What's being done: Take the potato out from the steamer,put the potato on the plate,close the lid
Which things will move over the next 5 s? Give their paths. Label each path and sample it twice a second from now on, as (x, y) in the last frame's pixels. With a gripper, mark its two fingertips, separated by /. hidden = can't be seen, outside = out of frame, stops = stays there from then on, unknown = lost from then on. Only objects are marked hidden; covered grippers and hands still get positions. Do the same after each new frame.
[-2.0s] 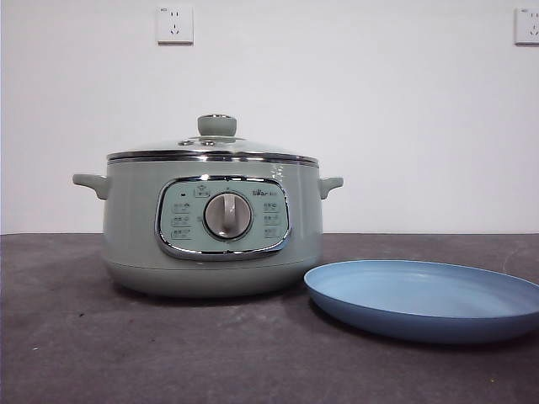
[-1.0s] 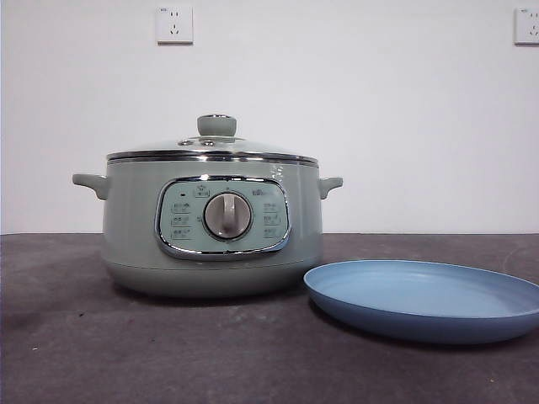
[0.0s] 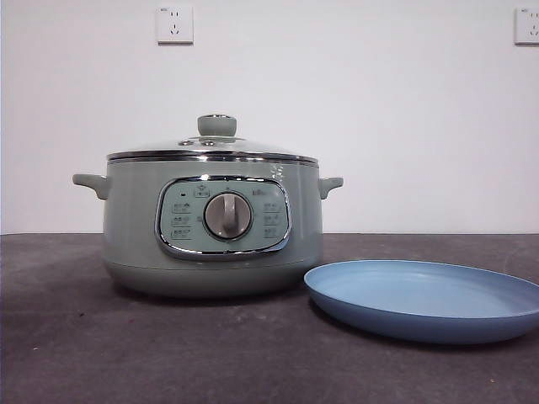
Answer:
glass steamer lid with knob: (212, 143) (212, 143) (212, 143) (212, 143) (212, 143) (212, 143) (212, 143) (212, 143) (206, 126) (189, 85) (159, 38)
left gripper: outside outside outside (110, 30)/(160, 0) (164, 86)/(213, 63) (194, 128)/(243, 114) (201, 139)/(245, 132) (203, 138)/(238, 134) (196, 117)/(233, 114) (177, 68)/(219, 65) (145, 14)/(190, 10)
right gripper: outside outside outside outside outside outside outside outside outside (537, 0)/(520, 33) (461, 0)/(450, 49)

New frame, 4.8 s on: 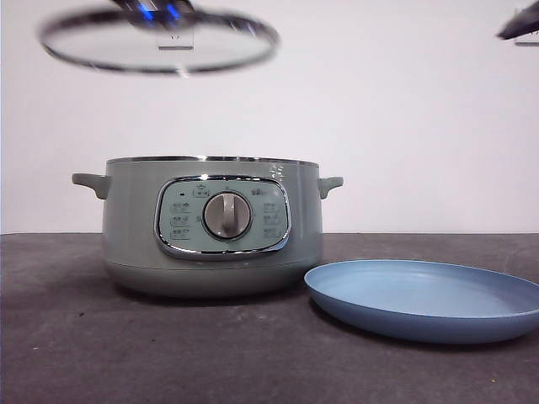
glass steamer lid with knob: (159, 38) hidden hidden hidden hidden hidden hidden hidden (143, 8) (201, 117) (208, 130)
orange-brown potato: hidden hidden hidden hidden hidden (369, 56) (447, 189) (424, 276) stops
left gripper: (145, 14)/(190, 10) outside outside outside outside outside outside outside outside (190, 96)/(228, 94) (198, 118)/(234, 115)
right gripper: (518, 0)/(498, 36) (364, 2)/(369, 73) (252, 120)/(307, 153) (190, 198)/(264, 205) (232, 120)/(288, 123) (331, 53)/(399, 46) (402, 181)/(479, 169) (382, 265)/(457, 263) (382, 221)/(465, 230) (531, 17)/(537, 25) outside

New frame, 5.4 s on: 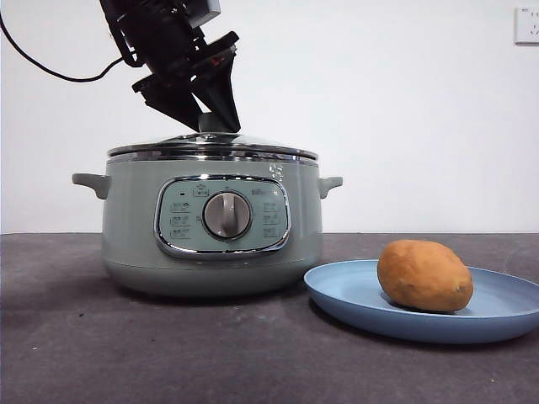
left gripper: (205, 135)/(238, 131) (202, 136)/(237, 134) (186, 101)/(229, 91) (168, 62)/(221, 44) outside outside outside outside outside outside outside

